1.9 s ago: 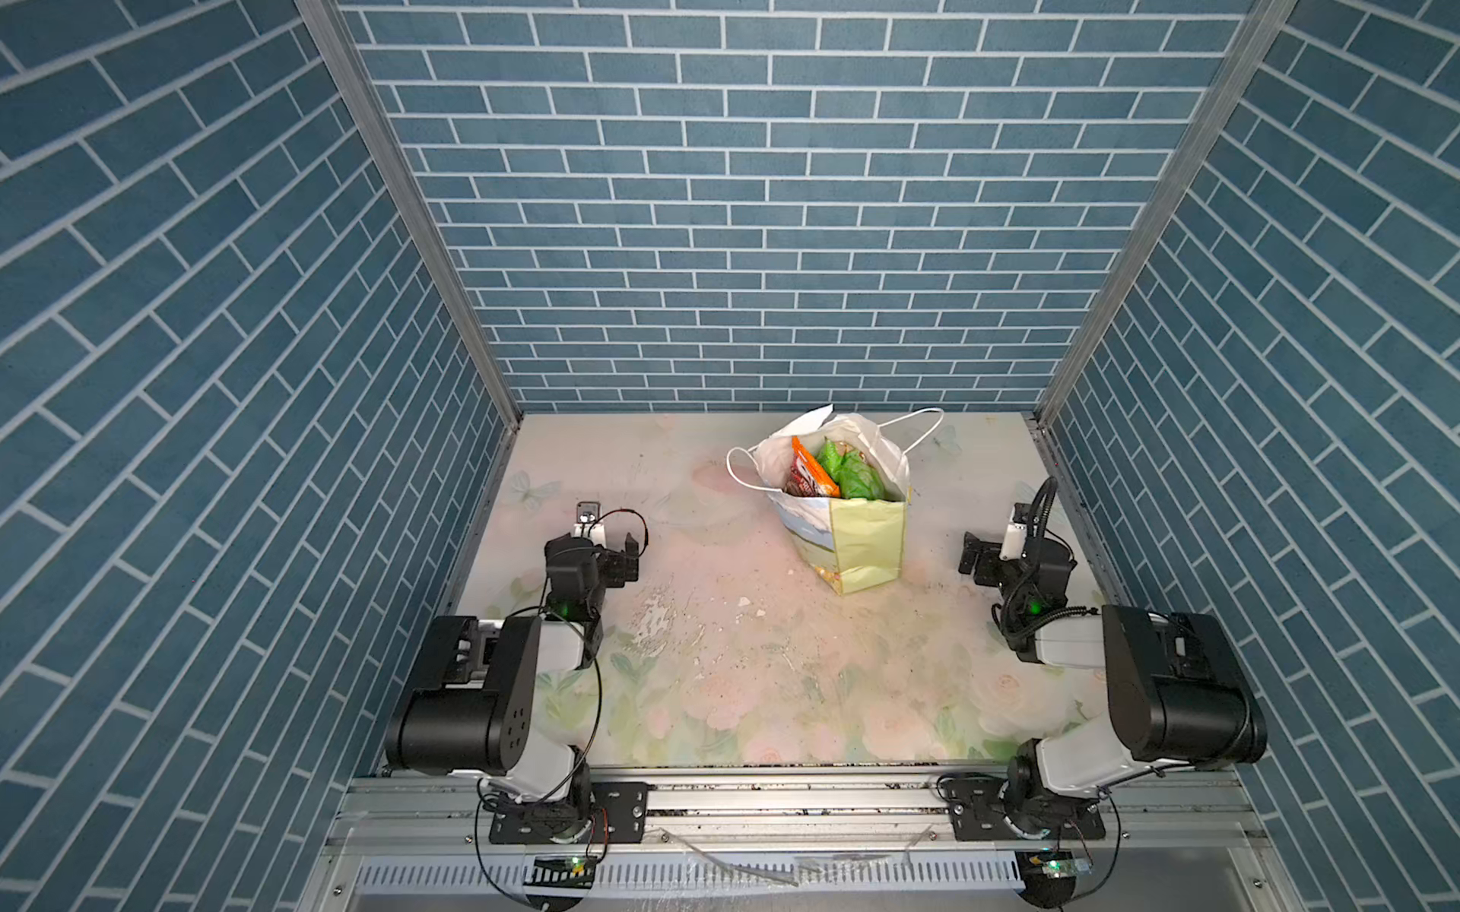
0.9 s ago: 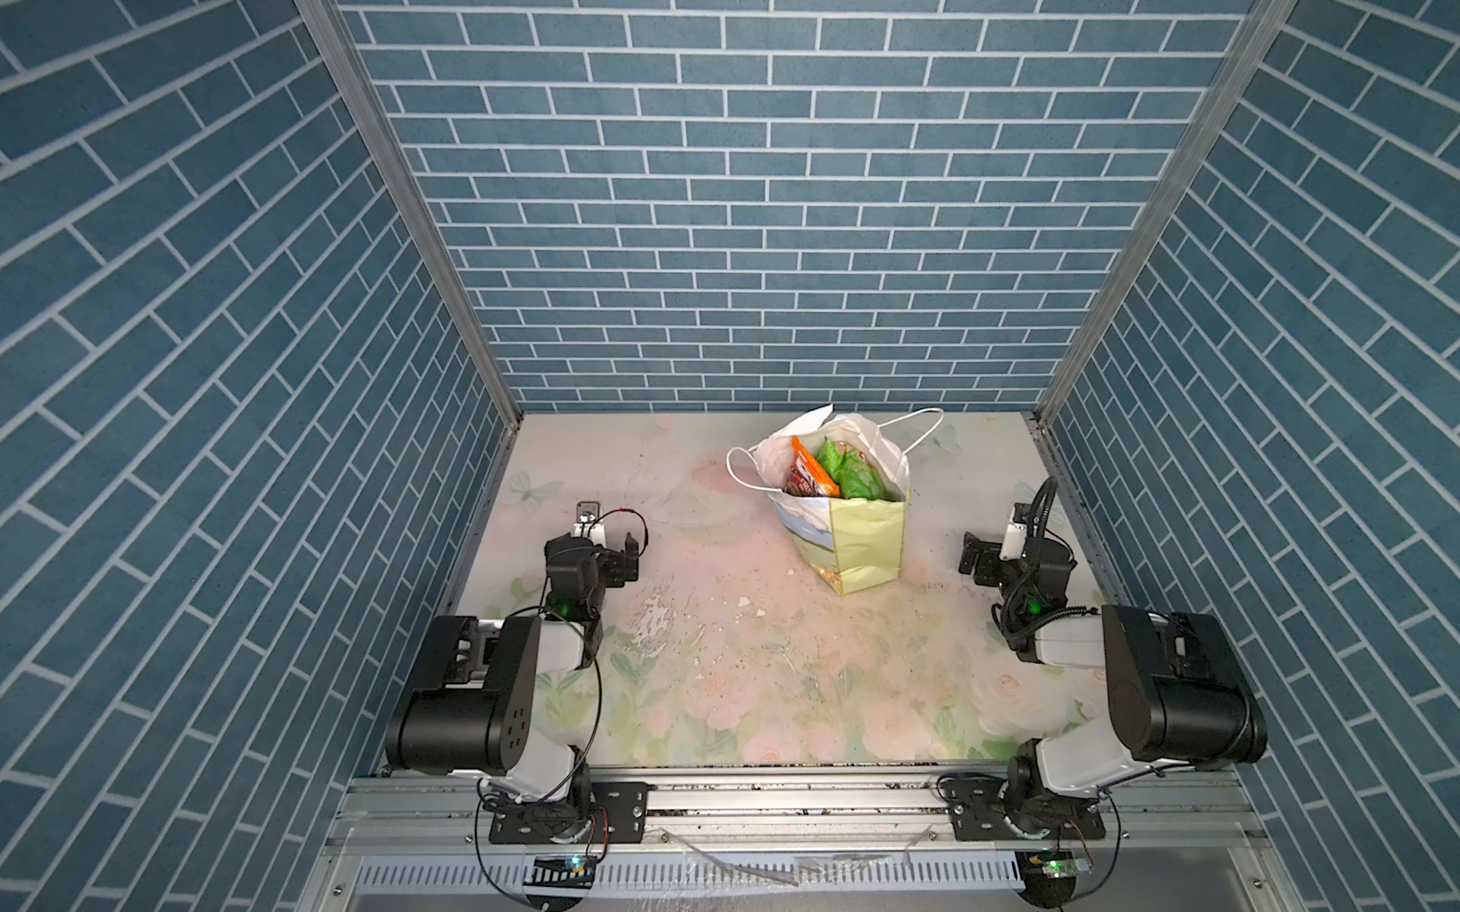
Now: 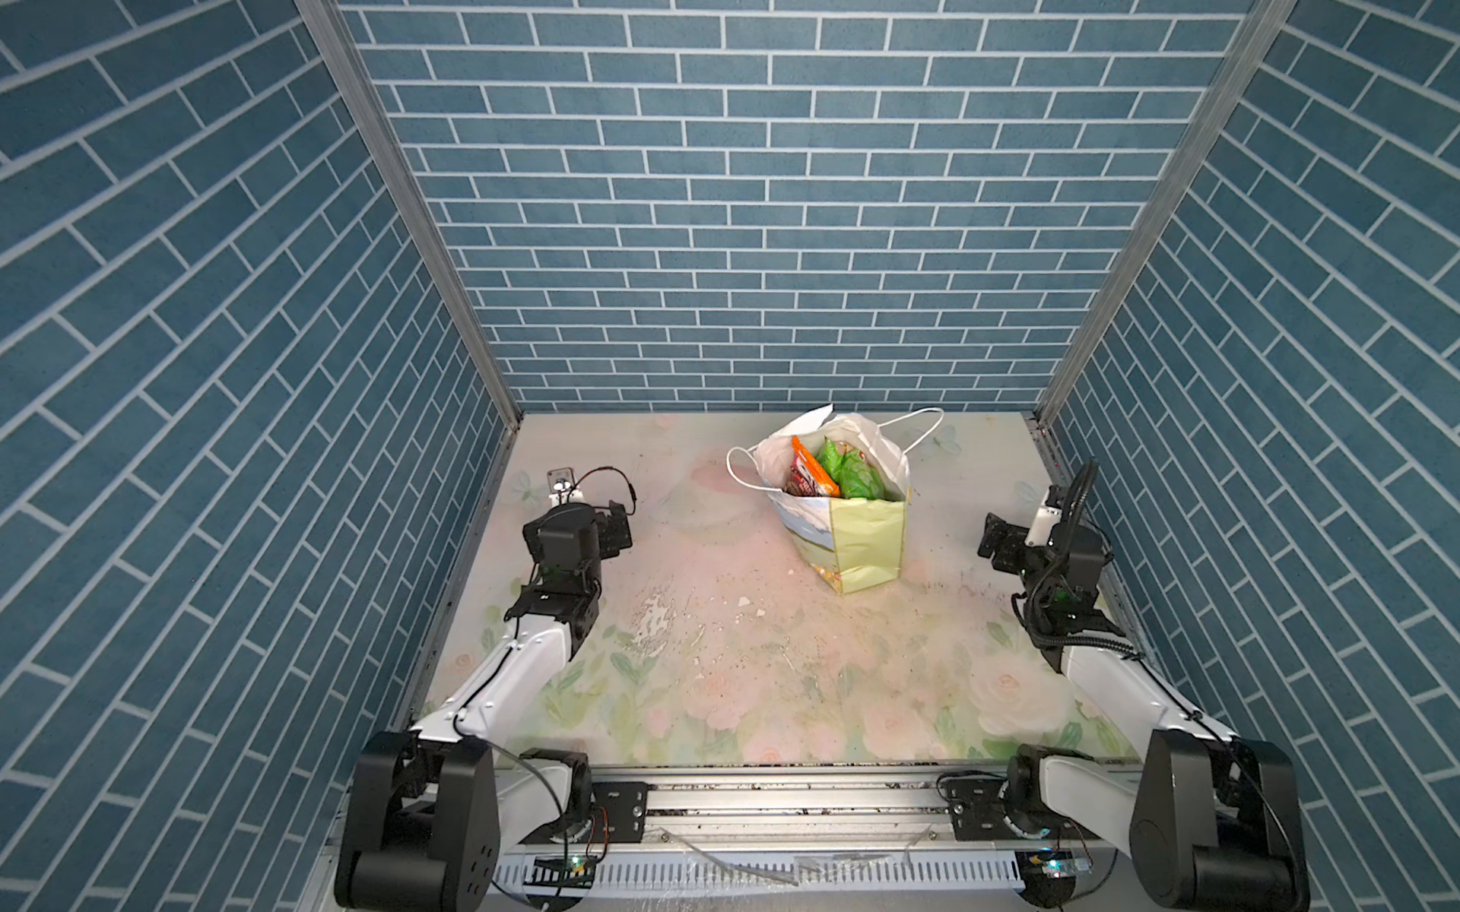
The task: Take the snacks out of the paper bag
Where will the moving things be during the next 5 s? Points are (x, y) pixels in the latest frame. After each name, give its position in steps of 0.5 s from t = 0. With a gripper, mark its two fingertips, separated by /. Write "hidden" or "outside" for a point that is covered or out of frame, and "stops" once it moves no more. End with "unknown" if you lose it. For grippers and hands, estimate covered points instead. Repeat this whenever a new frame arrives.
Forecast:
left gripper: (618, 504)/(625, 522) (675, 467)/(682, 490) (721, 467)/(723, 493) (762, 466)/(762, 493) (787, 464)/(787, 491) (798, 461)/(798, 489) (805, 461)/(805, 488) (811, 462)/(811, 488) stops
right gripper: (990, 515)/(981, 545) (995, 492)/(992, 522) (931, 471)/(940, 493) (902, 464)/(914, 481) (900, 462)/(910, 480) (901, 461)/(909, 477) (898, 462)/(904, 476) (892, 463)/(896, 475) stops

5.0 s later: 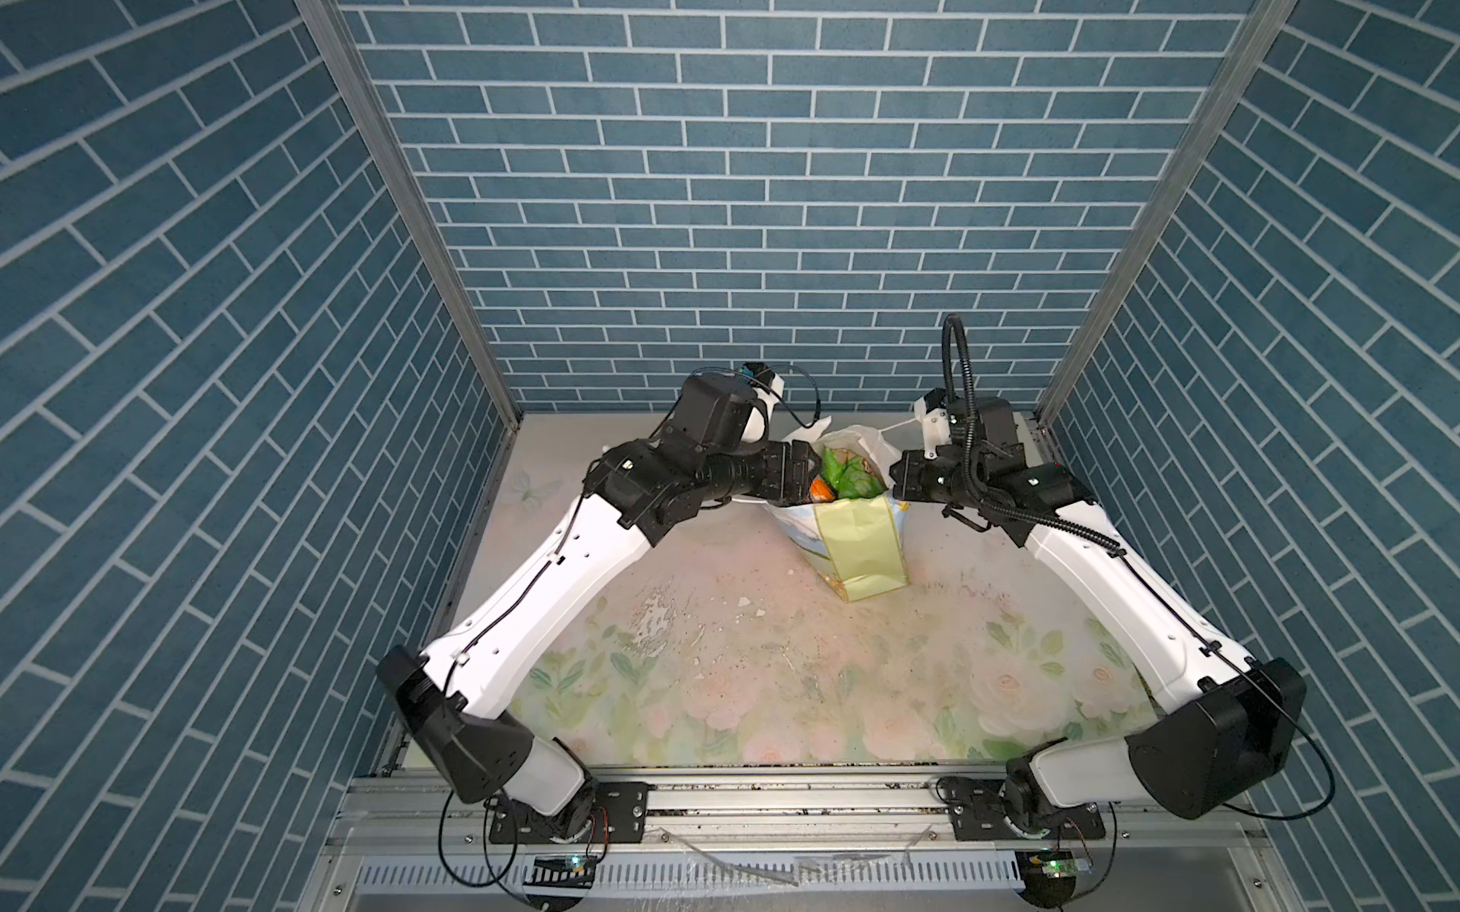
orange candy packet: (812, 486) hidden (808, 490) (808, 492) (805, 492) (805, 492) (805, 491) (802, 487) (798, 483) (777, 473) (691, 446)
left gripper: (817, 458)/(817, 490) (826, 467)/(821, 495) (812, 472)/(798, 497) (810, 470)/(792, 492) (808, 467)/(789, 488) (805, 468)/(791, 483) (802, 469)/(793, 478) (799, 464)/(792, 470) (796, 454)/(789, 460) (776, 441)/(769, 446) (687, 414)/(680, 420)

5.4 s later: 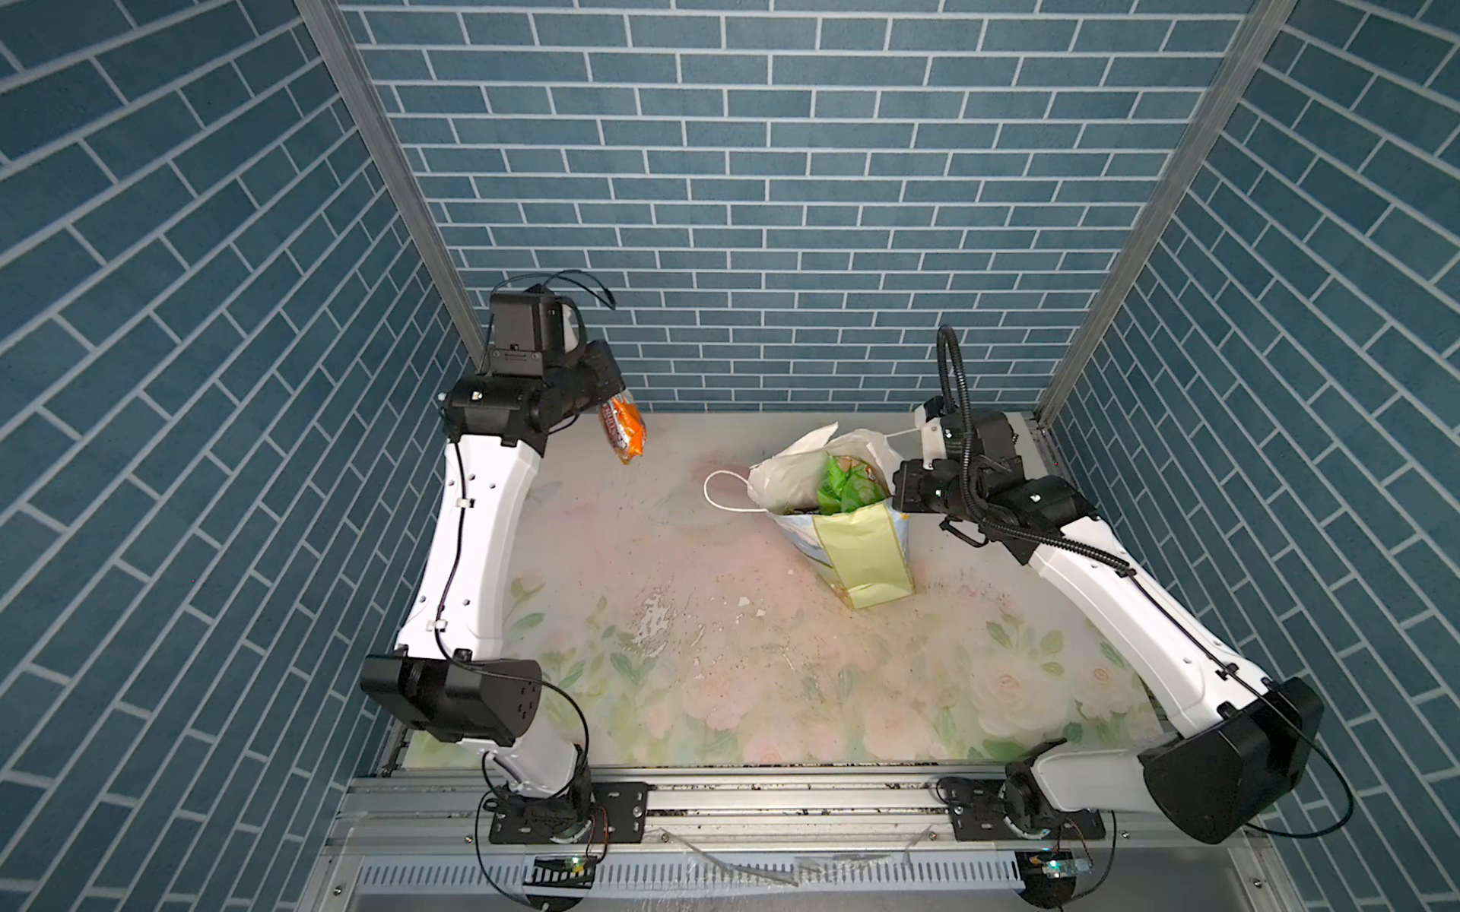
orange candy packet: (623, 424) (624, 452) (625, 480) (625, 497) (625, 497) hidden (625, 497) stops
left gripper: (616, 392)/(609, 399) (618, 411)/(604, 424) (619, 429)/(599, 450) (638, 430)/(624, 459) (712, 433)/(711, 461) (810, 472)/(803, 487) (826, 474)/(819, 491) (837, 476)/(830, 494) stops

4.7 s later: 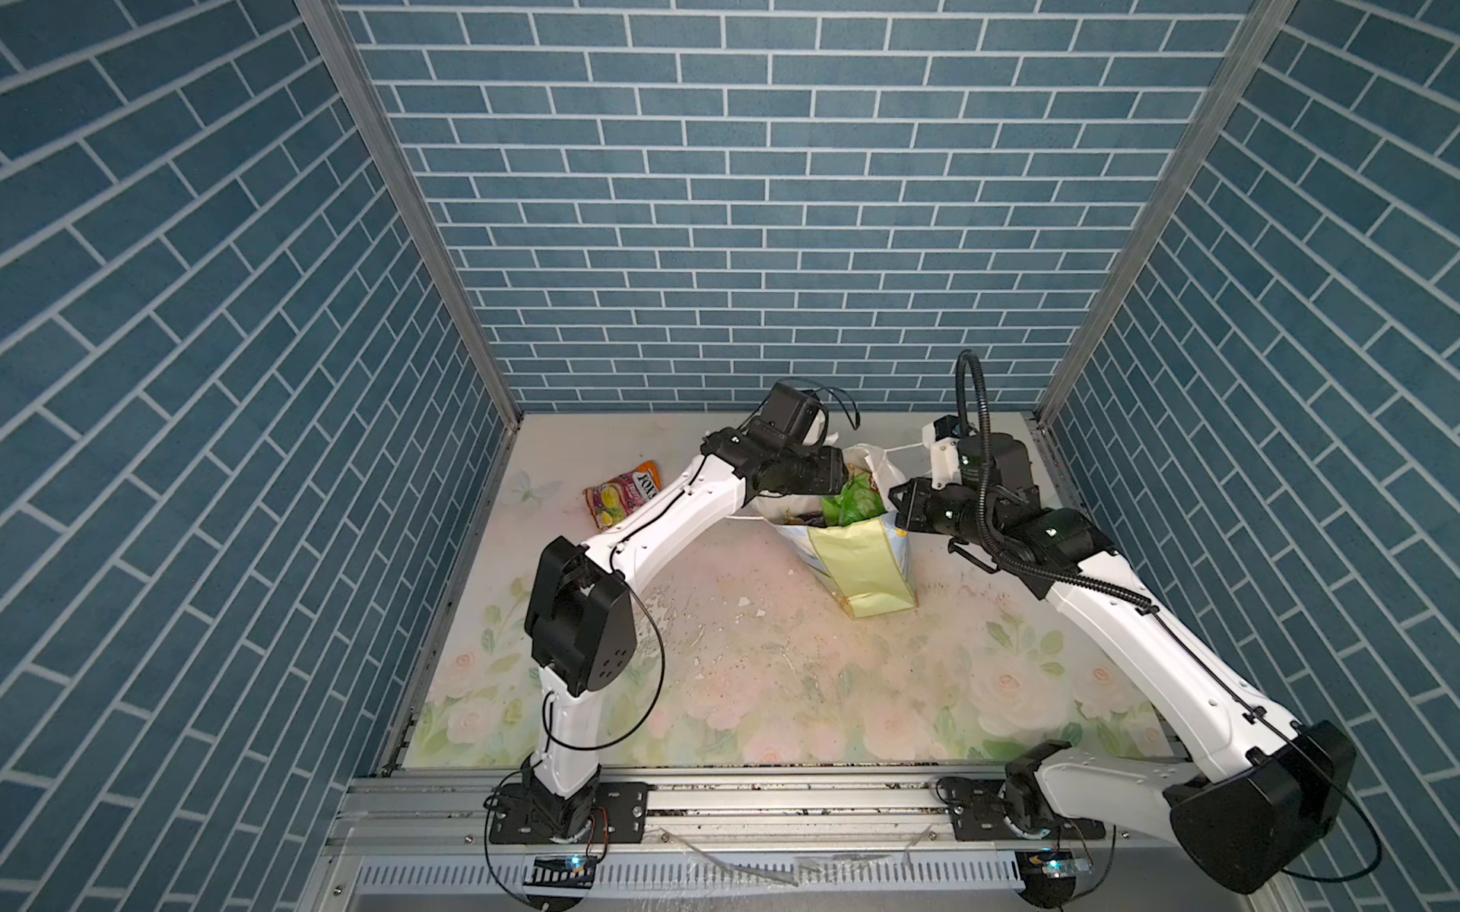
green chip bag: (853, 504) (853, 504) (851, 506) (849, 504) (845, 500) (841, 496) (836, 485) (828, 458) (797, 422) (734, 391) (673, 418)
left gripper: (849, 472)/(830, 492) (844, 474)/(830, 492) (839, 483)/(833, 488) (837, 475)/(830, 479) (834, 462)/(827, 468) (829, 452)/(823, 459) (825, 438)/(818, 445) (816, 404)/(812, 411) (784, 370)/(780, 380) (712, 345)/(708, 354) (654, 376)/(648, 385)

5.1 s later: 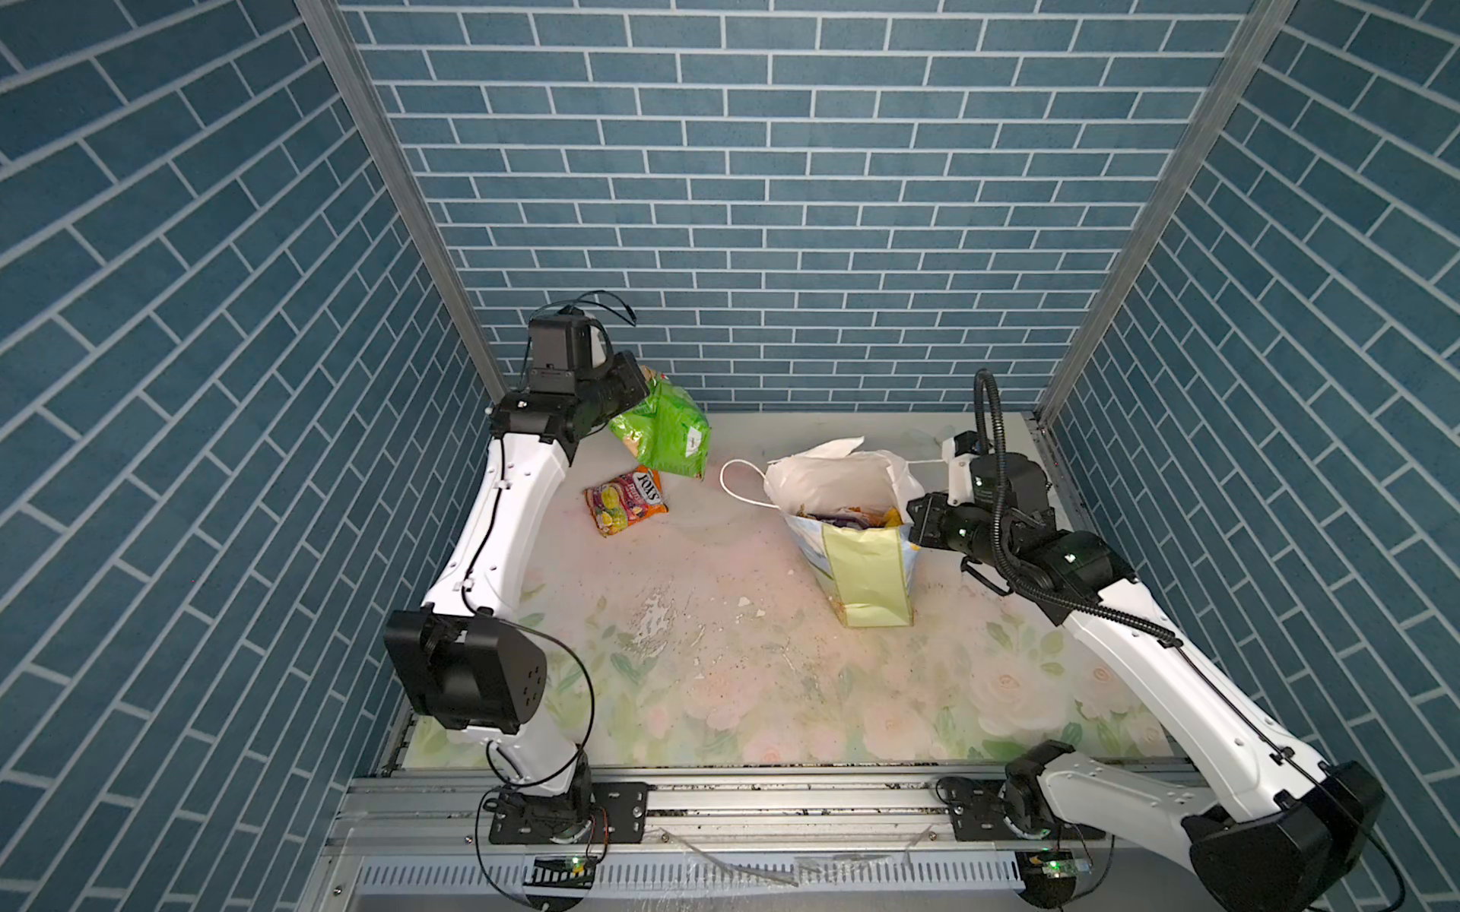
paper bag: (851, 531) (853, 534) (853, 534) (853, 534) (854, 534) (856, 534) (859, 532) (862, 527) (878, 516) (899, 506) (905, 504)
green chip bag: (662, 426) (648, 472) (652, 481) (672, 471) stops
left gripper: (643, 385)/(636, 394) (632, 433)/(625, 440) (641, 445)/(627, 456) (644, 404)/(634, 425) (651, 411)/(644, 436) (660, 449)/(657, 474) (667, 474)/(667, 499) (668, 474)/(668, 499) stops
right gripper: (908, 504)/(910, 513) (912, 506)/(915, 515) (912, 506)/(915, 515) (912, 506)/(915, 515) (914, 507)/(917, 516) (917, 508)/(920, 517) (919, 503)/(921, 512) (917, 486)/(920, 495) (914, 454)/(916, 463) (921, 444)/(923, 453) (909, 464)/(911, 473)

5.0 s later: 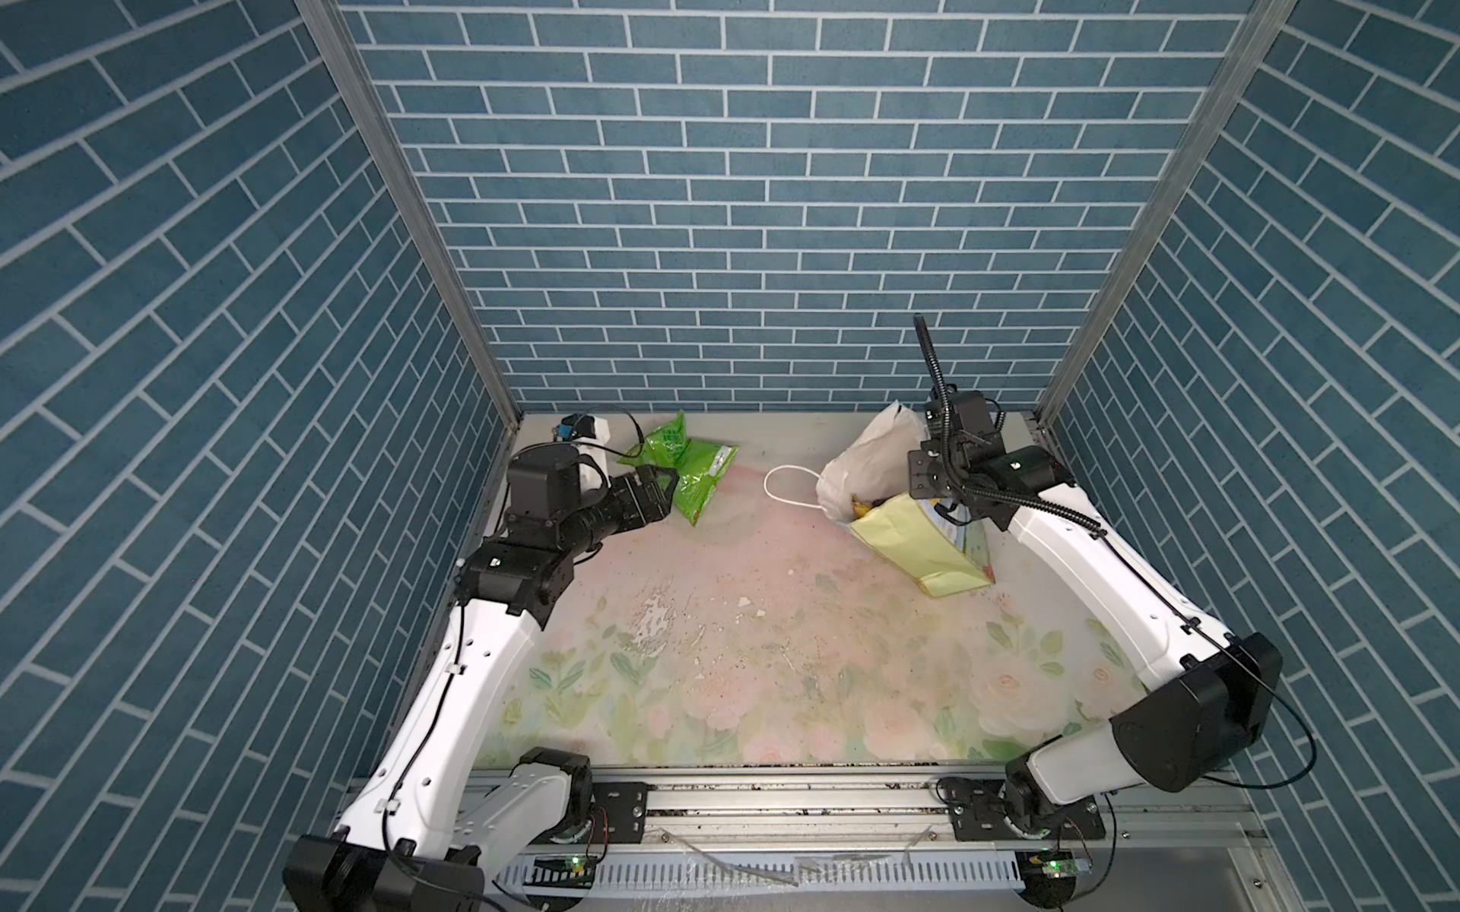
paper bag: (906, 504) (894, 506) (885, 513) (880, 520) (875, 525) (869, 529) (867, 546) stops
left gripper: (678, 474)/(675, 499) (709, 483)/(698, 511) (773, 499)/(762, 520) (806, 541)/(792, 558) (829, 561)/(815, 579) (836, 561)/(823, 582) (847, 566)/(833, 587) (848, 573)/(837, 596) (844, 581)/(834, 604) (856, 576)/(847, 603) (860, 570)/(851, 597)
right gripper: (910, 463)/(912, 472) (892, 477)/(894, 486) (876, 486)/(878, 495) (871, 500)/(873, 509) (865, 504)/(867, 513) (866, 506)/(868, 515) (876, 524)/(878, 533) (873, 535)/(875, 545) stops

